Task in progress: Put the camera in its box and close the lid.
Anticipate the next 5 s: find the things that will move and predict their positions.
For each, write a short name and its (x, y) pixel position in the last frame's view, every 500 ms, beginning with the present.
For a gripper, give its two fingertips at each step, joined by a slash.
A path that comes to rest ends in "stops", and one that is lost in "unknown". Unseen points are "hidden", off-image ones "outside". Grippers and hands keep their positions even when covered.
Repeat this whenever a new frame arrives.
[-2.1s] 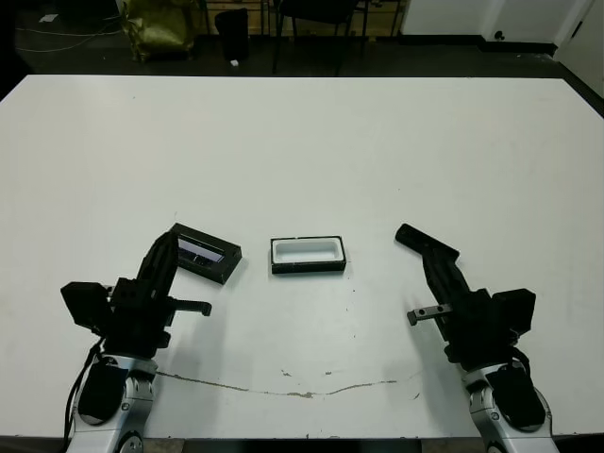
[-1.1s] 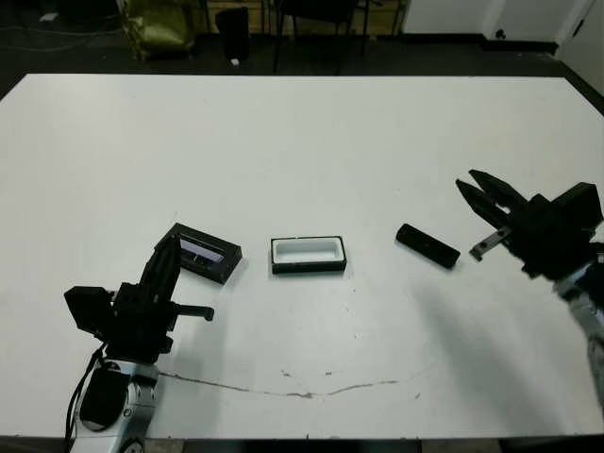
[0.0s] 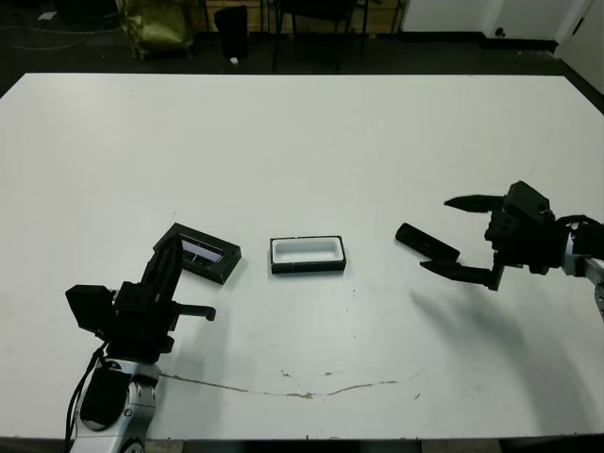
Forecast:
slim black camera: (428, 245) (428, 245) (428, 245) (428, 245) (428, 245) (426, 245) (422, 243) (397, 226) (347, 198) (314, 218) (313, 228)
right gripper: (420, 263)/(444, 203) (420, 269)/(444, 213) (421, 275)/(444, 223) (420, 274)/(446, 227) (419, 263)/(442, 229) (419, 255)/(432, 235) (415, 252)/(426, 234) (393, 237)/(400, 216) (347, 212)/(348, 185) (318, 231)/(316, 203) (317, 241)/(315, 214)

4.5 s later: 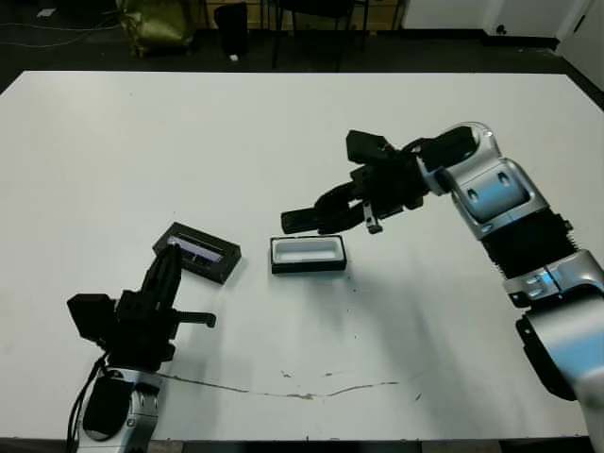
slim black camera: (314, 218) (313, 228) (319, 235) (317, 242) (314, 247) (306, 248) stops
left gripper: (170, 245)/(178, 245) (172, 244)/(180, 244) (173, 244)/(181, 244) (174, 245)/(182, 245) (173, 248)/(181, 248) (173, 250)/(181, 250) (173, 251)/(181, 251) (173, 251)/(181, 251) (173, 251)/(182, 251) (173, 250)/(181, 250) (162, 198)/(171, 200)
right gripper: (318, 231)/(316, 203) (317, 241)/(315, 214) (324, 248)/(320, 223) (321, 253)/(317, 227) (318, 258)/(314, 233) (311, 260)/(307, 236) (309, 260)/(305, 234) (311, 259)/(297, 224) (309, 257)/(300, 205) (329, 203)/(347, 148) (386, 200)/(411, 170)

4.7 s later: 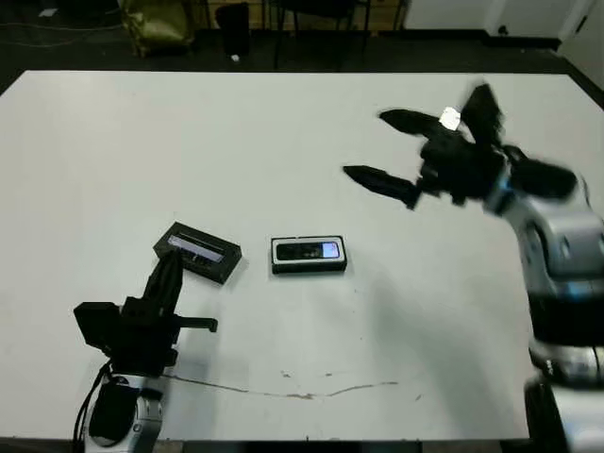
black box lid: (197, 253) (197, 253) (197, 253) (197, 253) (197, 253) (197, 253) (191, 257) (180, 263) (167, 266) (154, 262) (145, 258)
left gripper: (172, 250)/(180, 250) (156, 164)/(165, 166) (219, 129)/(227, 137) (234, 165)/(235, 172) (232, 209)/(228, 215) (230, 230)/(225, 236) (230, 251)/(225, 257) (223, 265)/(218, 271) (209, 279)/(203, 284) (191, 287)/(186, 292) (174, 290)/(168, 293)
right gripper: (343, 168)/(377, 115) (415, 221)/(434, 206) (440, 233)/(453, 228) (445, 234)/(456, 230) (447, 234)/(458, 230) (448, 235)/(460, 231) (449, 236)/(461, 232) (452, 236)/(464, 232) (457, 235)/(469, 231) stops

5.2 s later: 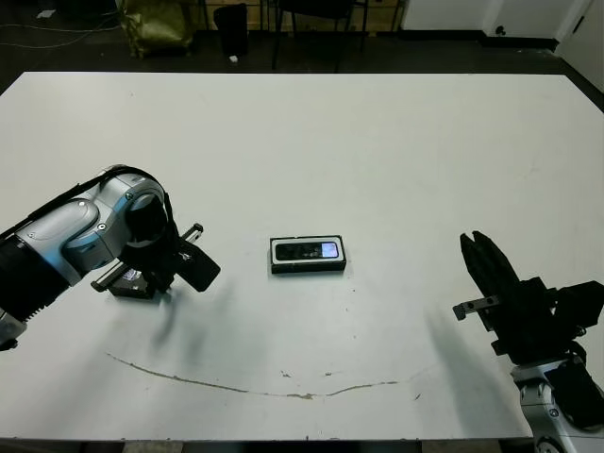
left gripper: (167, 290)/(161, 293) (164, 281)/(164, 303) (157, 264)/(169, 297) (144, 232)/(175, 268) (132, 200)/(181, 239) (112, 212)/(171, 246) (100, 223)/(166, 252) (104, 231)/(170, 255) (104, 237)/(170, 257) (104, 244)/(168, 262) (110, 255)/(169, 272)

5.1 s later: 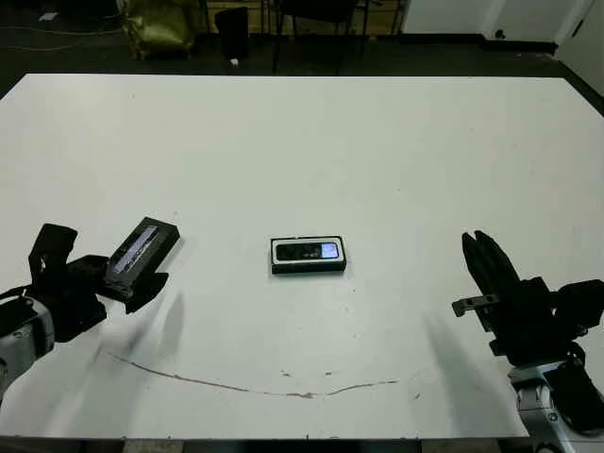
black box lid: (141, 257) (141, 257) (141, 257) (141, 257) (142, 257) (150, 259) (166, 234) (214, 166) (285, 184) (304, 201) (320, 218)
left gripper: (110, 258)/(169, 274) (106, 264)/(165, 278) (107, 264)/(165, 280) (108, 260)/(163, 277) (110, 260)/(156, 273) (115, 264)/(159, 283) (130, 239)/(173, 262) (173, 163)/(214, 201) (249, 165)/(273, 214) (273, 177)/(290, 225) (292, 191)/(303, 238)
right gripper: (463, 233)/(476, 230) (462, 232)/(475, 229) (462, 233)/(475, 230) (464, 233)/(477, 231) (465, 234)/(478, 231) (466, 235)/(478, 232) (463, 238)/(475, 235) (456, 241)/(468, 239) (454, 247)/(465, 244) (450, 248)/(461, 245) (446, 250)/(457, 247)

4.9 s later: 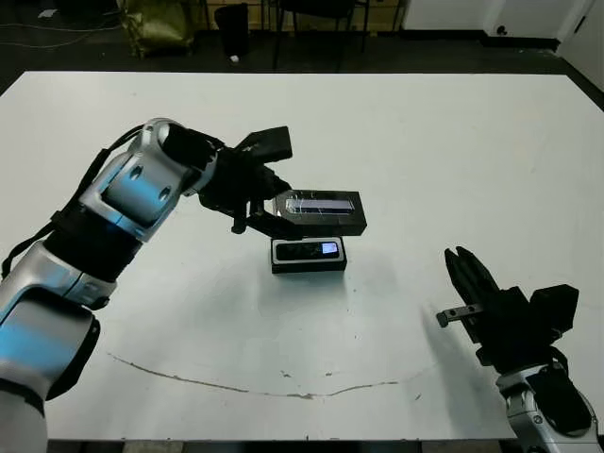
black box lid: (320, 214) (320, 235) (320, 234) (317, 237) (316, 241) (316, 241) (315, 245) (311, 247) (309, 249) stops
left gripper: (292, 187)/(303, 234) (295, 209)/(303, 255) (296, 208)/(303, 254) (294, 210)/(301, 255) (294, 213)/(300, 260) (293, 214)/(300, 260) (293, 218)/(299, 263) (288, 221)/(293, 266) (283, 224)/(289, 270) (278, 228)/(286, 275) (277, 231)/(285, 277)
right gripper: (446, 249)/(458, 246) (444, 252)/(456, 249) (444, 255)/(455, 252) (443, 256)/(454, 253) (443, 258)/(454, 255) (443, 258)/(454, 255) (443, 260)/(454, 257) stops

